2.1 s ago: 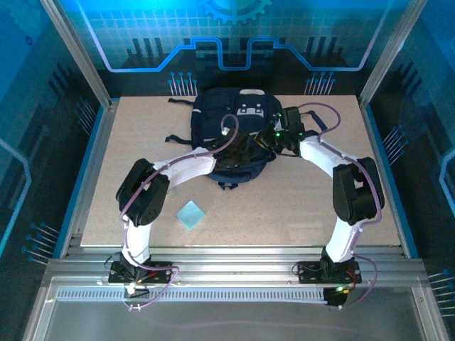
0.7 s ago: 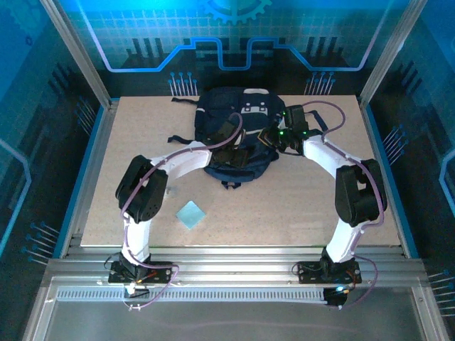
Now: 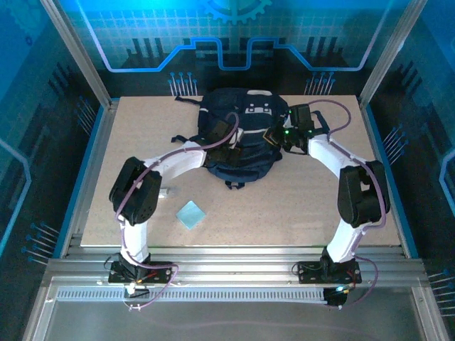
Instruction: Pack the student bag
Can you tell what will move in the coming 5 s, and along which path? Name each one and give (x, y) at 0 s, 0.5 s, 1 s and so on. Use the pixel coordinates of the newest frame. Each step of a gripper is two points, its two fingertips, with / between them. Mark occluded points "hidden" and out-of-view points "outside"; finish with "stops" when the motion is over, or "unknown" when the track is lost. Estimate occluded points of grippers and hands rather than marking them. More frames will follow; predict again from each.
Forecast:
robot's left gripper: (233, 155)/(233, 156) (217, 155)/(217, 155) (237, 165)/(238, 165) (251, 166)/(251, 166) (232, 160)/(232, 161) (208, 146)/(223, 147) (168, 160)/(189, 150) (147, 172)/(161, 154) (148, 172)/(161, 154) (149, 171)/(161, 153) (162, 169)/(174, 152)
robot's right gripper: (266, 136)/(267, 136) (276, 133)/(276, 133) (279, 120)/(287, 126) (271, 141)/(274, 144) (270, 141)/(270, 142) (261, 139)/(270, 145) (224, 170)/(242, 167) (187, 221)/(203, 201) (187, 228)/(201, 206) (188, 226)/(200, 209) (197, 212)/(210, 199)

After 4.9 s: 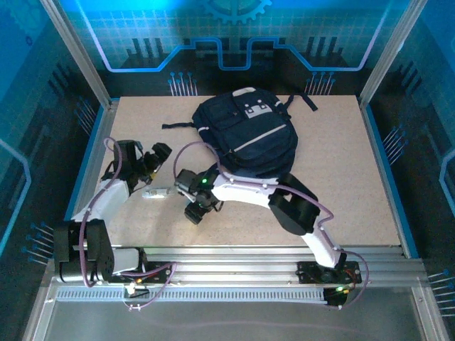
light blue sticky note pad: hidden hidden (218, 167) (221, 165) (224, 163) (231, 155) (239, 148) (242, 150) (253, 149) (285, 154) (299, 157)
robot's left gripper: (157, 169)/(169, 151) (186, 170)/(196, 152) (208, 171)/(213, 153) (213, 162)/(213, 157) (215, 160)/(215, 159) (219, 151)/(219, 150) (232, 136)/(232, 136) (234, 142)/(235, 141) (237, 147)/(243, 139) (249, 146)/(264, 147) (248, 147)/(263, 156)
robot's right gripper: (196, 217)/(208, 203) (210, 182)/(226, 172) (213, 177)/(228, 169) (217, 176)/(233, 169) (217, 175)/(232, 168) (225, 164)/(245, 160) (241, 159)/(256, 158) (241, 153)/(251, 154) (251, 151)/(251, 151) (297, 153)/(298, 153) (306, 162)/(307, 163)

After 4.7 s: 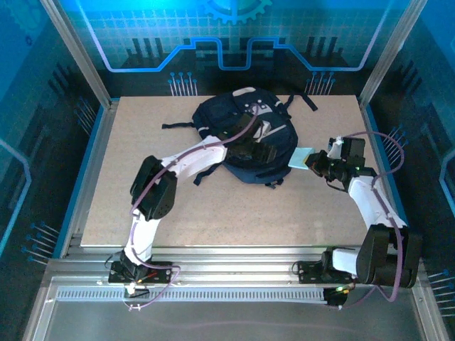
light blue sticky note pad: (301, 158) (297, 156) (293, 155) (283, 151) (271, 147) (259, 143) (257, 137) (256, 136) hidden hidden hidden
robot's left gripper: (254, 149)/(270, 154) (249, 148)/(260, 155) (255, 149)/(255, 150) (252, 135)/(252, 135) (252, 133)/(253, 133) (251, 131)/(251, 131) (251, 132)/(251, 132) (248, 132)/(255, 131) (200, 144)/(222, 137) (156, 186)/(174, 168) (152, 200)/(161, 177)
robot's right gripper: (306, 161)/(306, 161) (305, 162)/(306, 162) (299, 159)/(299, 159) (284, 150)/(284, 150) (260, 137)/(260, 137) (262, 146)/(263, 147) (254, 135)/(257, 140) (269, 140)/(281, 150) (264, 150)/(286, 157) (232, 159)/(255, 157) (235, 161)/(258, 158)

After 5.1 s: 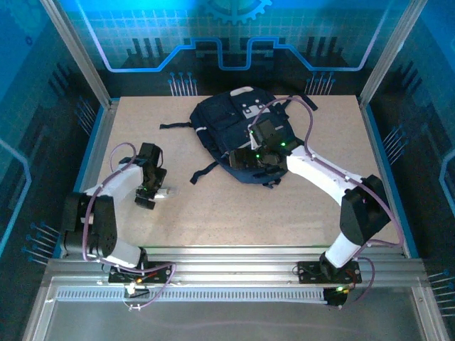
small eraser in clear wrapper: (159, 193) (159, 193) (165, 186) (195, 174) (217, 164) (222, 158) (226, 156) (277, 146) (316, 148) (309, 150) (291, 149)
robot's left gripper: (150, 203)/(159, 180) (155, 201)/(158, 185) (156, 198)/(158, 188) (190, 170)/(193, 160) (210, 166)/(213, 156) (214, 160)/(217, 151) (214, 166)/(222, 142) (224, 151)/(243, 141) (248, 147)/(267, 157) (248, 152)/(252, 155) (248, 141)/(249, 141)
robot's right gripper: (236, 161)/(259, 158) (240, 164)/(264, 161) (240, 164)/(263, 160) (221, 162)/(241, 157) (217, 164)/(232, 160) (219, 163)/(225, 163) (226, 163)/(229, 164) (280, 150)/(283, 152) (318, 155)/(320, 158) (317, 157)/(319, 160) (291, 158)/(294, 160)

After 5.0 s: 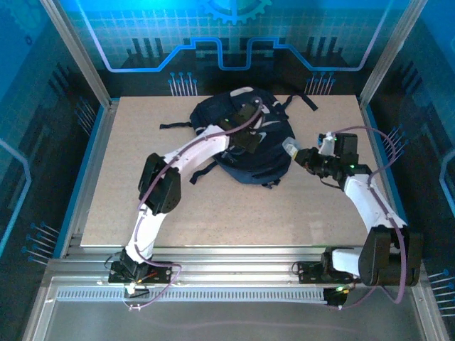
small eraser in clear wrapper: (293, 150) (263, 141) (255, 142) (254, 145) hidden hidden hidden hidden hidden hidden hidden
robot's left gripper: (249, 142)/(249, 142) (249, 139)/(250, 139) (246, 134)/(246, 134) (250, 133)/(250, 133) (251, 131)/(252, 131) (252, 132)/(254, 131) (244, 132)/(258, 127) (211, 143)/(224, 136) (209, 148)/(222, 140) stops
robot's right gripper: (294, 157)/(297, 159) (262, 144)/(264, 146) (246, 138)/(248, 140) (252, 140)/(263, 147) (256, 146)/(260, 149) (252, 149)/(257, 151) (264, 157)/(276, 161) (234, 169)/(244, 171) (228, 167)/(236, 168) (232, 163)/(238, 165) (237, 164)/(238, 164)

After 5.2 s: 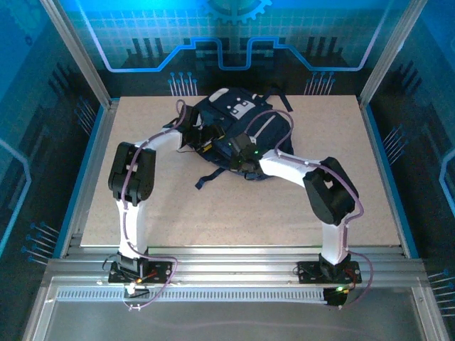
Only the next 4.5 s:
navy blue backpack: (239, 133) (240, 132) (240, 133) (231, 140) (226, 144) (226, 146) (227, 147) (225, 147) (223, 145) (221, 143)
robot's left gripper: (209, 145)/(221, 136) (210, 142)/(221, 133) (208, 142)/(220, 132) (199, 159)/(209, 145) (210, 153)/(210, 152) (209, 154)/(210, 152) (202, 151)/(203, 150) (201, 150)/(202, 150) (199, 149)/(201, 148) (188, 154)/(203, 145)
robot's right gripper: (240, 164)/(240, 164) (250, 163)/(251, 163) (251, 162)/(251, 162) (221, 165)/(221, 165) (220, 174)/(220, 174) (250, 171)/(250, 171) (268, 163)/(268, 163) (265, 146)/(265, 146) (262, 139)/(262, 139) (272, 130)/(280, 124)

